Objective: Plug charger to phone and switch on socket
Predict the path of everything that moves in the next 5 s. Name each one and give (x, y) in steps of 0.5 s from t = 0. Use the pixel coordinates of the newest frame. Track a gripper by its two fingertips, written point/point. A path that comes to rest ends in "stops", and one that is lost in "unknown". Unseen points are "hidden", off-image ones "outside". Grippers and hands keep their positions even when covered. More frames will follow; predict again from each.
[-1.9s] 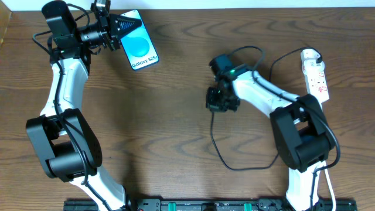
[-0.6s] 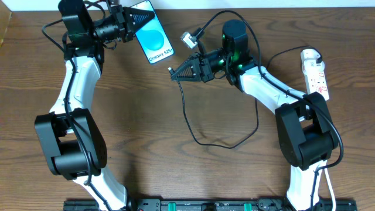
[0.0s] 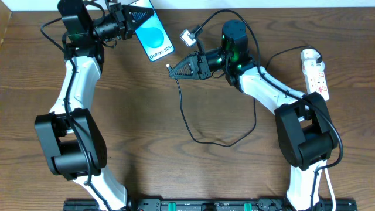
robot's left gripper: (152, 11)/(152, 11) (159, 14)/(159, 14) (159, 15)/(159, 14) (160, 16)/(160, 15) (159, 15)/(159, 15) (157, 13)/(157, 12) (158, 13)/(158, 12) (158, 13)/(158, 13) (158, 16)/(159, 15) stops
robot's right gripper: (171, 75)/(171, 75) (170, 72)/(170, 72) (170, 72)/(170, 72) (170, 72)/(170, 72) (170, 71)/(170, 71) (169, 67)/(169, 67) (167, 64)/(167, 64) (167, 64)/(167, 64) (169, 65)/(168, 57) (195, 38)/(199, 41) (203, 54)/(215, 64)

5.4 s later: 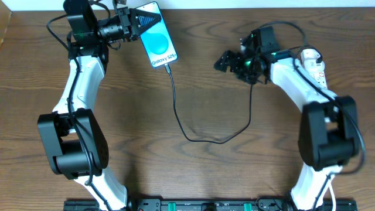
blue-screen Galaxy smartphone: (156, 35) (176, 59) (189, 82) (204, 89) (204, 92) (203, 97) stops
black charging cable: (234, 99) (241, 106) (250, 117) (257, 120) (258, 121) stops
robot's left gripper: (160, 17)/(160, 17) (179, 47)/(180, 46) (195, 70)/(195, 70) (210, 78)/(211, 77) (207, 85)/(208, 84) (206, 89)/(210, 87) (206, 89)/(210, 88) (202, 89)/(216, 84) (200, 90)/(218, 83) (190, 91)/(210, 84) (172, 91)/(193, 85)
robot's right gripper: (217, 65)/(237, 75) (243, 37)/(270, 48) (247, 37)/(274, 48) (247, 40)/(275, 50) stops

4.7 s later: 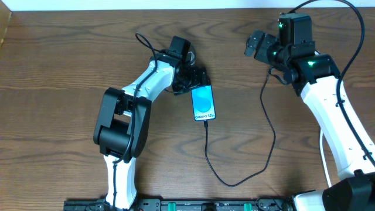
robot's left gripper: (189, 90)/(209, 84) (157, 73)/(180, 67) (142, 53)/(170, 48) stops
robot's right gripper: (249, 40)/(276, 51) (250, 41)/(278, 51) (251, 41)/(278, 52) (251, 42)/(280, 50) (310, 27)/(342, 37) (317, 44)/(342, 51) (303, 59)/(323, 67) (307, 62)/(329, 70) (300, 67)/(321, 74) stops

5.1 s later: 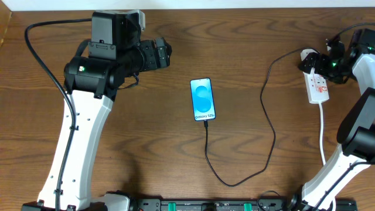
robot's left gripper: (142, 54)/(170, 49) (142, 54)/(170, 49) (142, 54)/(170, 49) (142, 54)/(170, 49) (142, 54)/(170, 49) (142, 54)/(170, 49) (142, 54)/(170, 49) (136, 61)/(164, 56) (129, 107)/(156, 104) (110, 97)/(142, 99) (108, 108)/(138, 108)
robot's right gripper: (300, 66)/(321, 74) (300, 65)/(322, 73) (300, 64)/(321, 73) (300, 64)/(320, 73) (306, 66)/(327, 78) (346, 56)/outside stops

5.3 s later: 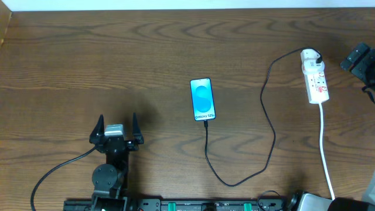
robot's right gripper: (349, 56)/outside (349, 56)/outside (349, 56)/outside (349, 56)/outside (349, 56)/outside (352, 57)/outside (340, 79)/(364, 100) (305, 108)/(332, 120) (301, 115)/(331, 126) (301, 115)/(334, 122) (298, 115)/(331, 121)

